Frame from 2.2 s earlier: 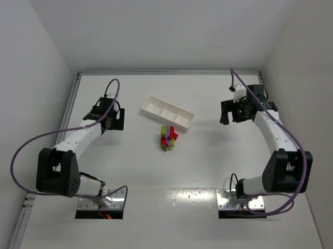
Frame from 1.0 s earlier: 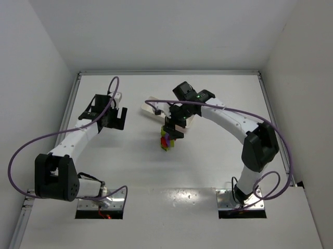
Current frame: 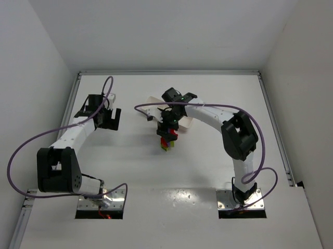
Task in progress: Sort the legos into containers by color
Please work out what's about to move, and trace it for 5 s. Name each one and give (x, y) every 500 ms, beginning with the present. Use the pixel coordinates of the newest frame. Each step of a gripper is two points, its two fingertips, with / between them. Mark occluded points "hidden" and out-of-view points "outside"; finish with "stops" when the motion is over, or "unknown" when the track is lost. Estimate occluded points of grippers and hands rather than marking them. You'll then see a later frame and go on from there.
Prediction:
small green lego: (163, 130) (163, 130) (157, 127) (147, 124) (145, 123) (143, 123) (142, 121) (140, 107) (146, 102) (149, 102) (152, 106)
red rounded lego: (172, 132) (172, 132) (166, 126) (156, 123) (154, 123) (153, 123) (159, 125) (170, 123) (176, 116) (174, 109) (173, 106)
robot's left gripper: (99, 123)/(116, 127) (106, 123)/(121, 127) (130, 117)/(139, 120) (136, 115)/(142, 116) (140, 117)/(145, 118) (143, 118)/(145, 118) (141, 116)/(143, 117) (139, 101)/(143, 102) (144, 98)/(149, 99) (149, 98)/(153, 99) (148, 103)/(154, 105)
robot's right gripper: (166, 142)/(166, 126) (166, 139)/(166, 128) (155, 127)/(156, 115) (149, 128)/(149, 116) (146, 128)/(146, 116) (146, 128)/(146, 116) (156, 129)/(156, 117) (164, 127)/(166, 116) (169, 115)/(175, 106) (167, 108)/(174, 102) (167, 102)/(175, 99)

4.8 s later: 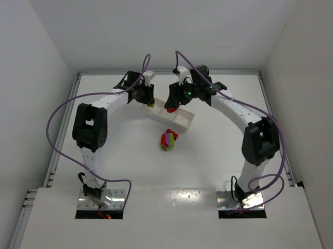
red rounded lego: (172, 108) (175, 104) (177, 103) (172, 91) (165, 90) (163, 90) (161, 90) stops
small purple lego: hidden hidden hidden (174, 87) (168, 87) (166, 87) (165, 87) stops
robot's left gripper: (149, 100)/(154, 102) (145, 107)/(155, 110) (146, 98)/(155, 110) (152, 100)/(162, 102) (155, 96)/(164, 95) (154, 96)/(164, 95) (154, 94)/(164, 94) (153, 94)/(162, 92) (155, 94)/(163, 92) (158, 93)/(164, 92) (159, 92)/(163, 91)
robot's right gripper: (166, 105)/(174, 101) (169, 100)/(177, 98) (173, 97)/(181, 100) (168, 84)/(176, 90) (161, 82)/(170, 88) (159, 82)/(168, 88) stops

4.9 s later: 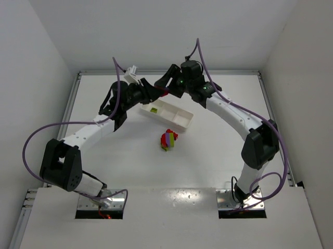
red rounded lego: (161, 92) (161, 94) (162, 97) (163, 99) (165, 106) (166, 109) (167, 110) (170, 113) (175, 114) (178, 115) (178, 115)
small purple lego: (164, 89) (164, 91) (176, 95) (187, 98) hidden hidden hidden hidden (187, 119) hidden hidden
robot's left gripper: (159, 91)/(163, 91) (159, 96)/(164, 95) (158, 107)/(163, 106) (161, 98)/(167, 99) (163, 108)/(168, 109) (165, 107)/(170, 108) (166, 108)/(171, 109) (167, 110)/(172, 111) (172, 115)/(180, 118) (169, 105)/(179, 108) (137, 101)/(147, 101)
robot's right gripper: (157, 83)/(166, 89) (158, 86)/(167, 92) (183, 76)/(191, 83) (185, 98)/(195, 99) (182, 109)/(192, 106) (180, 116)/(189, 112) (181, 121)/(190, 116) (186, 119)/(195, 114) (185, 119)/(195, 113) (184, 108)/(196, 100) (173, 136)/(176, 120)

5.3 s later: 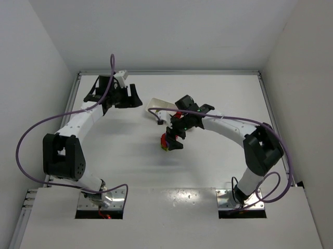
red scalloped lego: (163, 140) (163, 140) (163, 140) (163, 140) (163, 139) (162, 136) (158, 131) (152, 126) (151, 126) (155, 118) (165, 110)
purple rounded lego: (168, 139) (168, 139) (168, 139) (168, 139) (168, 139) (167, 135) (163, 130) (157, 126) (156, 126) (170, 123) (187, 121)
robot's left gripper: (130, 104)/(142, 103) (129, 104)/(142, 104) (130, 105)/(143, 105) (131, 105)/(143, 104) (131, 105)/(143, 105) (135, 111)/(145, 111) (141, 122)/(146, 122) (148, 125)/(152, 125) (149, 126)/(151, 125) (147, 126)/(149, 126) (164, 107)/(168, 109)
robot's right gripper: (169, 149)/(169, 132) (171, 148)/(170, 131) (172, 150)/(172, 134) (172, 148)/(172, 132) (171, 144)/(171, 132) (172, 145)/(171, 134) (165, 132)/(166, 121) (160, 131)/(161, 119) (159, 131)/(161, 119) (173, 130)/(176, 119) (190, 128)/(197, 118)

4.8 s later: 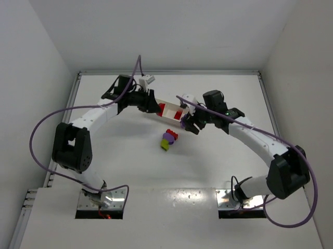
red scalloped lego: (160, 109) (171, 110) (171, 111) (170, 113) hidden hidden hidden (170, 113) stops
purple rounded lego: (184, 121) (190, 122) (189, 122) (185, 122) (179, 122) (179, 122) (178, 121) (174, 118) (186, 114) (187, 117) (192, 120)
long green lego: hidden hidden hidden hidden hidden hidden hidden (193, 123) (200, 122) (202, 120) (201, 119)
robot's left gripper: (158, 109)/(161, 111) (169, 108)/(173, 109) (169, 110)/(175, 112) (174, 109)/(180, 112) (179, 116)/(183, 118) (178, 116)/(182, 119) (179, 118)/(181, 119) (175, 118)/(177, 118) (186, 111)/(189, 112) (186, 113)/(190, 115) (186, 112)/(193, 116)
robot's right gripper: (186, 128)/(191, 117) (193, 126)/(200, 117) (192, 127)/(200, 117) (185, 127)/(191, 117) (181, 127)/(187, 116) (181, 127)/(187, 116) (181, 126)/(187, 116) (189, 127)/(195, 117) (200, 124)/(209, 117) (201, 122)/(212, 116) (200, 121)/(211, 114)

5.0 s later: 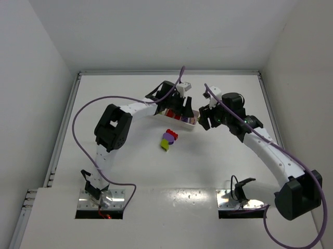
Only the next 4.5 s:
long green lego: (201, 119) (187, 108) (166, 101) (159, 105) stops
robot's left gripper: (186, 112)/(193, 116) (139, 68)/(150, 69) (116, 90)/(127, 88) (115, 90)/(126, 88) (116, 91)/(127, 88) (122, 96)/(133, 95) (150, 124)/(159, 129) (159, 140)/(169, 147) (161, 139)/(171, 145) (161, 142)/(170, 148)
robot's right gripper: (200, 121)/(211, 114) (186, 110)/(195, 103) (165, 103)/(172, 96) (159, 107)/(166, 100) (158, 110)/(165, 103) (155, 109)/(164, 99) (194, 105)/(207, 96) (210, 113)/(225, 106) (213, 116)/(228, 108) (212, 116)/(227, 109)

